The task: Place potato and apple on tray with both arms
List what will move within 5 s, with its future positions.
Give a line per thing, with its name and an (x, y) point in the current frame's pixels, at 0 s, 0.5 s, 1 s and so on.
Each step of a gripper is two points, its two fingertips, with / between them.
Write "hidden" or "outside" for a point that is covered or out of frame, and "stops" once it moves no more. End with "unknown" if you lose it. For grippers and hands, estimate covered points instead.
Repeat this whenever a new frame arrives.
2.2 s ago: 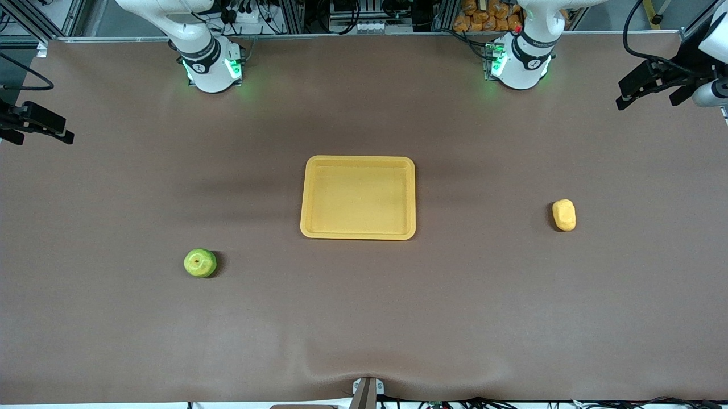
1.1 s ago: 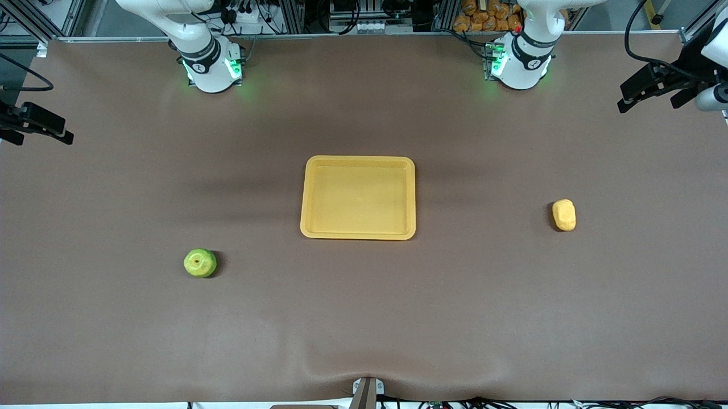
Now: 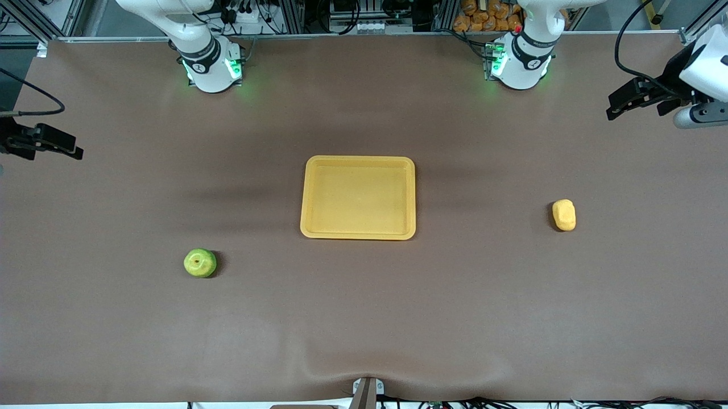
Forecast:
robot's left gripper: (613, 119)/(661, 114) (599, 136)/(644, 131) (595, 149)/(638, 143) (587, 168)/(627, 163) (576, 193)/(614, 190) (567, 209)/(604, 207) (565, 220)/(599, 220) (564, 221)/(597, 221) (555, 223)/(587, 223) (554, 223)/(585, 223) (553, 222)/(580, 221)
robot's right gripper: (37, 156)/(81, 155) (50, 173)/(93, 172) (69, 190)/(110, 189) (86, 208)/(125, 206) (103, 226)/(141, 224) (124, 238)/(160, 236) (139, 249)/(173, 247) (158, 260)/(189, 259) (175, 264)/(205, 262) (181, 266)/(210, 265) (187, 266)/(216, 264)

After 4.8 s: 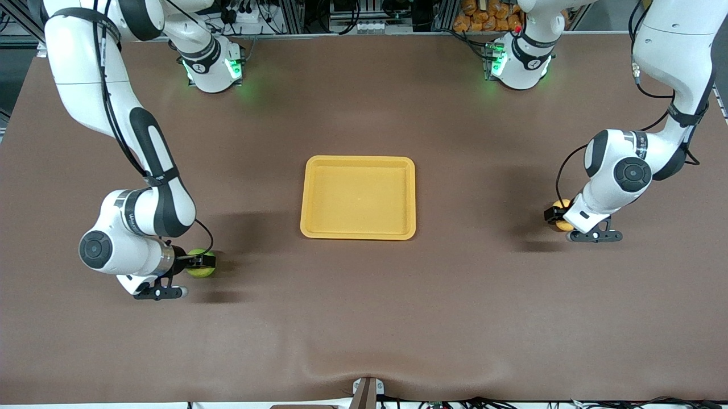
green apple: (200, 262) (200, 262) (201, 260) (200, 258) (198, 255) (219, 246) (248, 237) (255, 231) (261, 225) (271, 219) (281, 215)
yellow potato: (564, 215) (562, 215) (560, 215) (553, 215) (523, 212) (482, 203) hidden hidden hidden (398, 199) (398, 199)
robot's left gripper: (553, 222)/(583, 222) (556, 222)/(575, 222) (558, 221)/(577, 221) (549, 223)/(568, 224) (515, 221)/(535, 222) (463, 209)/(483, 210) (414, 205)/(433, 204) (385, 198)/(402, 197) (386, 198)/(403, 197) (391, 203)/(408, 202) (388, 204)/(413, 202)
robot's right gripper: (184, 266)/(213, 265) (190, 265)/(216, 264) (191, 264)/(217, 264) (189, 259)/(216, 259) (183, 259)/(211, 259) (212, 246)/(240, 251) (235, 237)/(264, 245) (241, 226)/(269, 236) (249, 222)/(276, 233) (258, 217)/(286, 229) (270, 210)/(298, 222)

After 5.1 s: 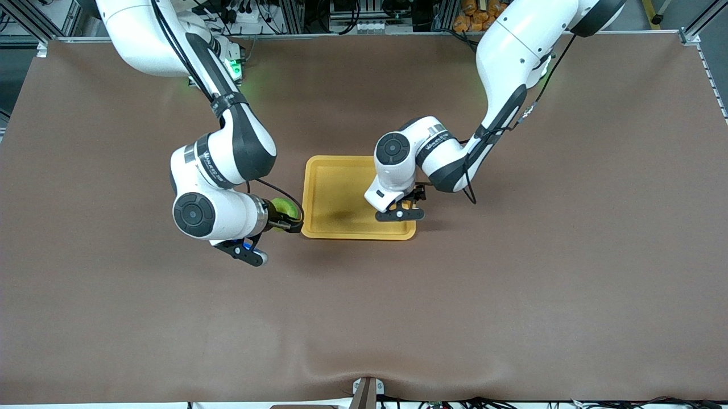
green apple: (283, 214) (297, 207) (311, 202) (323, 200) stops
robot's left gripper: (386, 204)/(415, 202) (406, 215)/(438, 209) (455, 211)/(492, 202) (501, 196)/(543, 183) (572, 174)/(622, 167) (619, 146)/(672, 141) (618, 128)/(668, 123) (618, 125)/(668, 120) (616, 122)/(667, 118) stops
robot's right gripper: (270, 209)/(297, 221) (273, 207)/(301, 219) (299, 197)/(326, 209) (313, 196)/(338, 207) (314, 198)/(339, 209) (318, 197)/(342, 207) (314, 198)/(338, 209) (311, 197)/(336, 209) (308, 194)/(335, 207) (292, 196)/(320, 210) (260, 207)/(292, 221)

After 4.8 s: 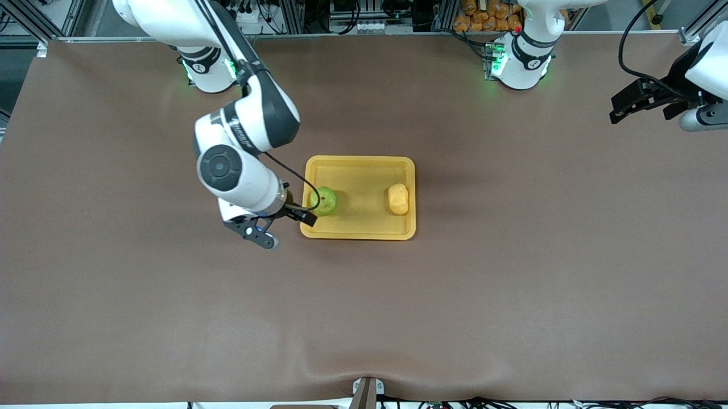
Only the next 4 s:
robot's right gripper: (281, 204)/(310, 219) (228, 212)/(259, 229) (183, 205)/(219, 217) (118, 191)/(156, 199) (79, 171)/(116, 181) (46, 162)/(84, 171) (36, 153)/(75, 160) (27, 142)/(73, 146) (22, 144)/(68, 148)

